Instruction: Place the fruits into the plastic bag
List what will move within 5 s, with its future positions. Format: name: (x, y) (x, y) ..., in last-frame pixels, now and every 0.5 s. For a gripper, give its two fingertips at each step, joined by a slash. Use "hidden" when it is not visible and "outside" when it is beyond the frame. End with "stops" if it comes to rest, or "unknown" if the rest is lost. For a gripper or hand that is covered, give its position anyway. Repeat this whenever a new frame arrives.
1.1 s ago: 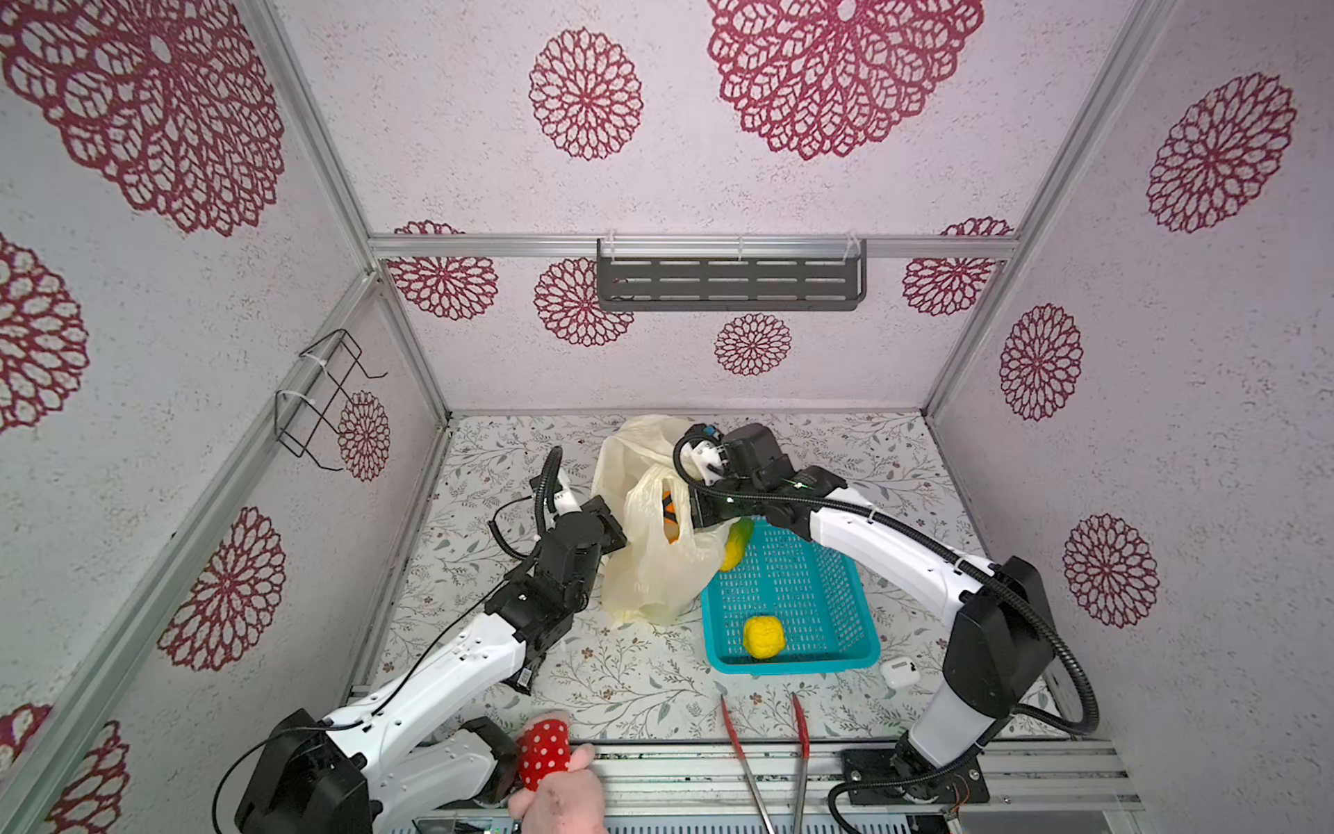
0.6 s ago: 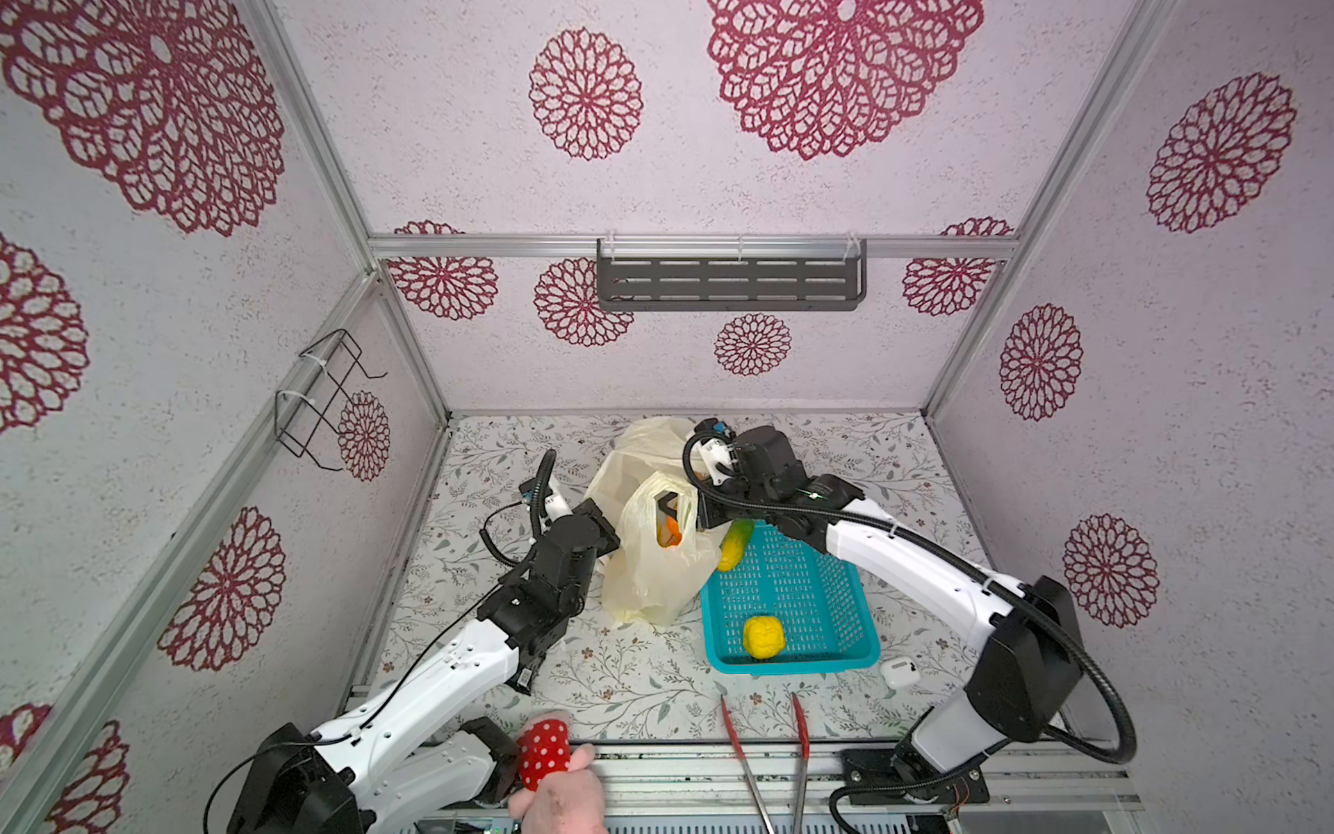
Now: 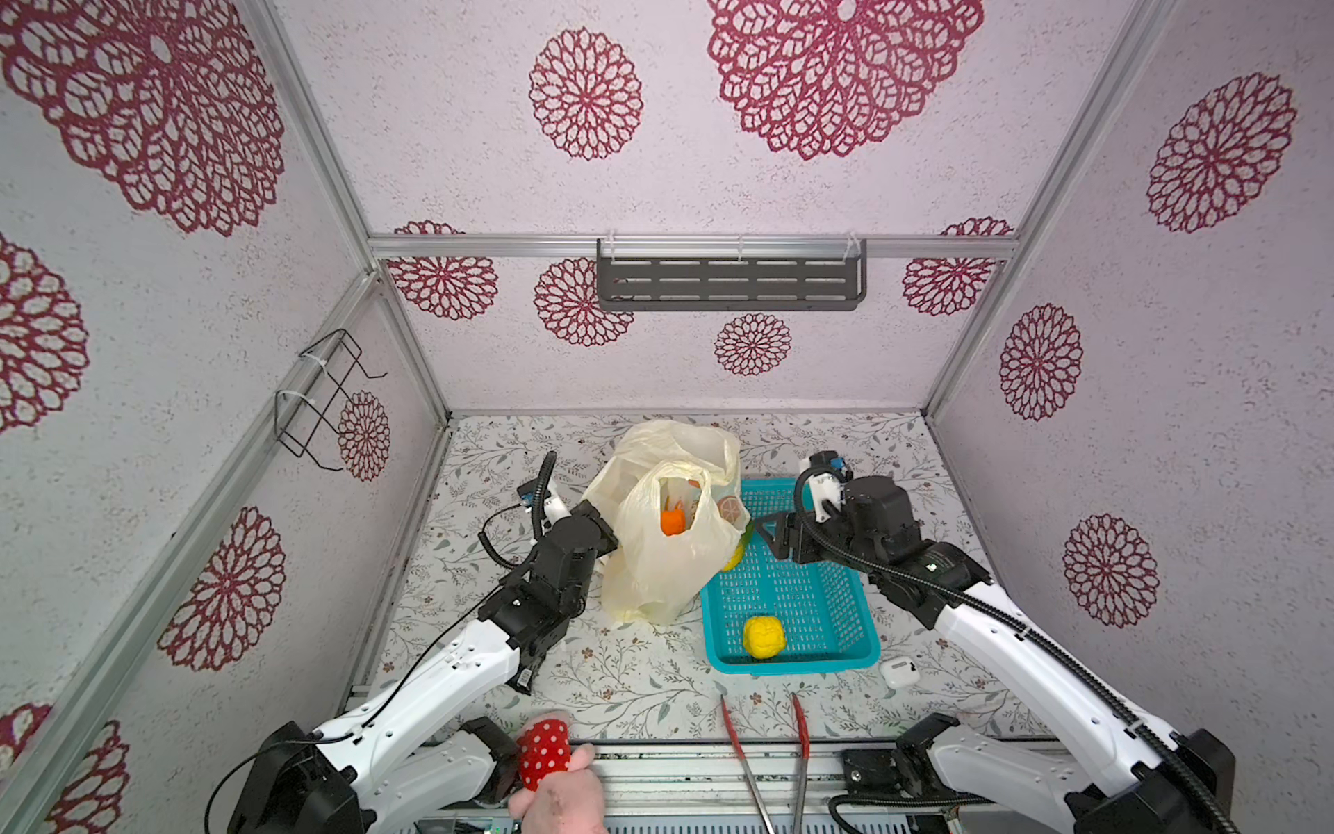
yellow lemon: (765, 636) (765, 636) (750, 572) (732, 490) hidden hidden hidden hidden hidden hidden hidden
yellow-green mango: (734, 544) (734, 544) (734, 544) (734, 544) (734, 544) (734, 544) (734, 544) hidden hidden (744, 550) (759, 519)
robot's right gripper: (754, 525)/(789, 521) (748, 645)/(783, 635) (744, 560)/(768, 554) (705, 504)/(727, 496) (671, 553)/(693, 544) (673, 545)/(704, 532) (746, 475)/(783, 473) (751, 516)/(785, 526) (716, 544)/(748, 551) (722, 550)/(744, 552) (761, 520)/(783, 524)

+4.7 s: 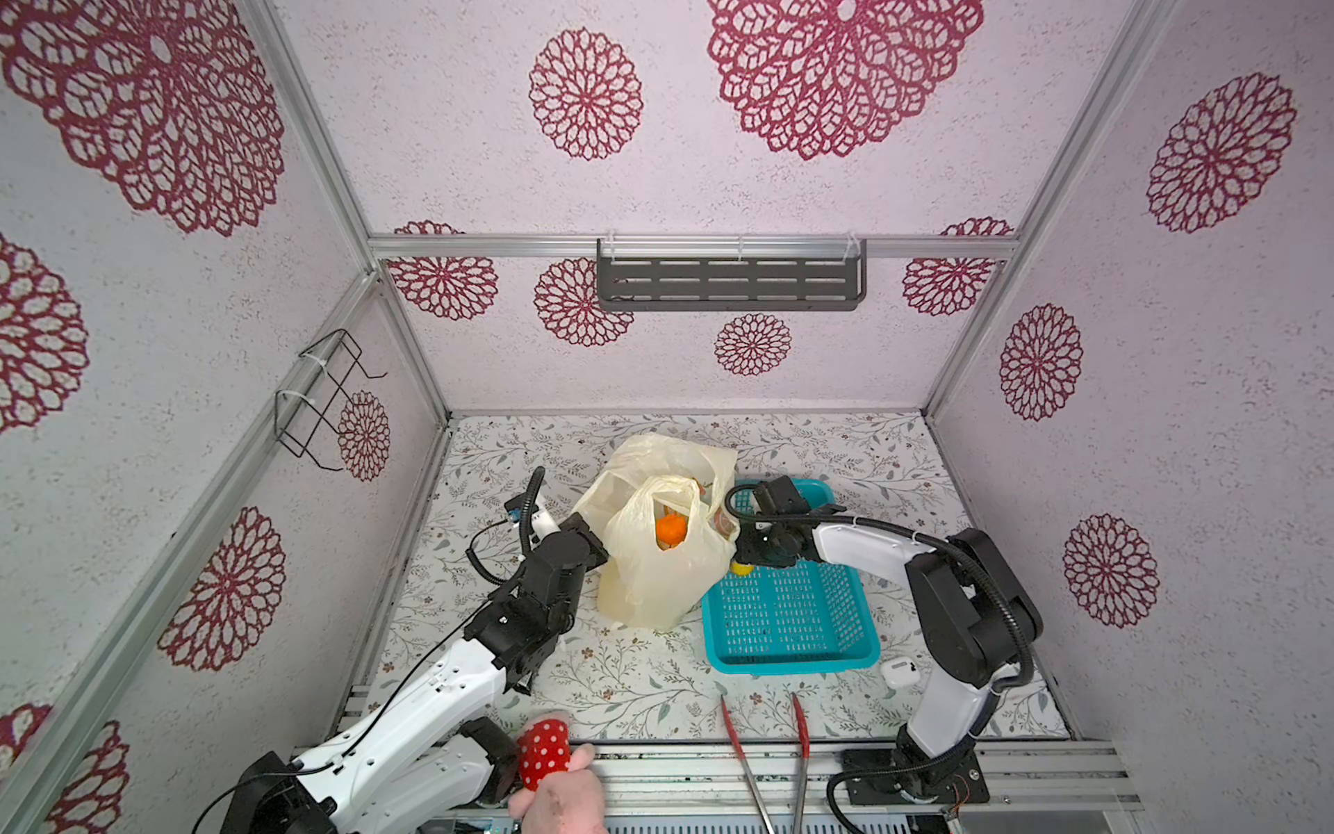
cream plastic bag: (659, 532) (659, 532) (656, 532) (654, 532) (654, 536) (654, 528) (654, 519) (658, 499) (659, 484) (652, 486) (648, 482)
yellow-green mango: (744, 550) (769, 498) (727, 519) (694, 536) hidden hidden hidden hidden (667, 559) stops
robot's left gripper: (578, 518)/(579, 518) (580, 519)/(581, 519) (581, 520)/(583, 520) (582, 520)/(583, 520) (582, 520)/(583, 520) (587, 493)/(588, 492) (610, 447)/(611, 447) (588, 452)/(605, 442) (512, 531)/(547, 502) (405, 596)/(451, 543) (406, 577)/(450, 539)
robot's right gripper: (733, 551)/(755, 554) (754, 505)/(775, 505) (698, 522)/(715, 516) (663, 564)/(678, 554) (671, 562)/(698, 545) (720, 489)/(753, 480) (672, 548)/(697, 535) (685, 515)/(686, 514) (685, 492)/(708, 487) (838, 486)/(889, 495) (870, 532)/(927, 547)

